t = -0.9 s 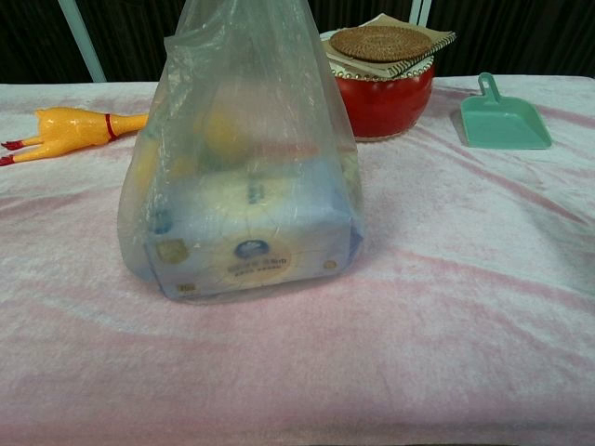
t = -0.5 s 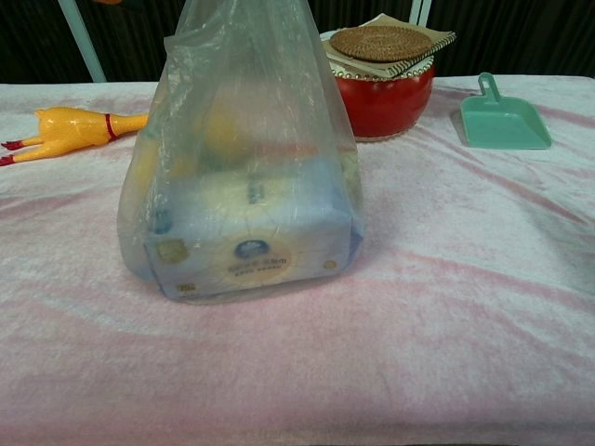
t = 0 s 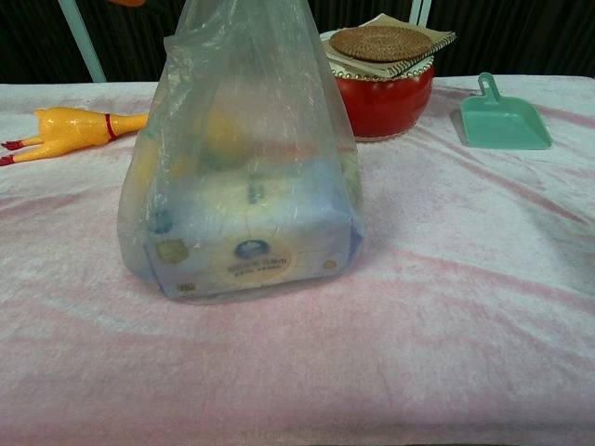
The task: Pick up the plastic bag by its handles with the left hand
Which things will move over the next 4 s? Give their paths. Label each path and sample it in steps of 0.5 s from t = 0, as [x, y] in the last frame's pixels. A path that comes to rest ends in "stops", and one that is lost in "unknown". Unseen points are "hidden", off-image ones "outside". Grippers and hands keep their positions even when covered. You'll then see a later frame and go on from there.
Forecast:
translucent plastic bag of groceries: [242, 163] [242, 163] [242, 162] [245, 160] [249, 154] [273, 138] [314, 111] [239, 81] [327, 33]
robot's left hand: [192, 4] [229, 4] [291, 3] outside outside outside outside outside outside

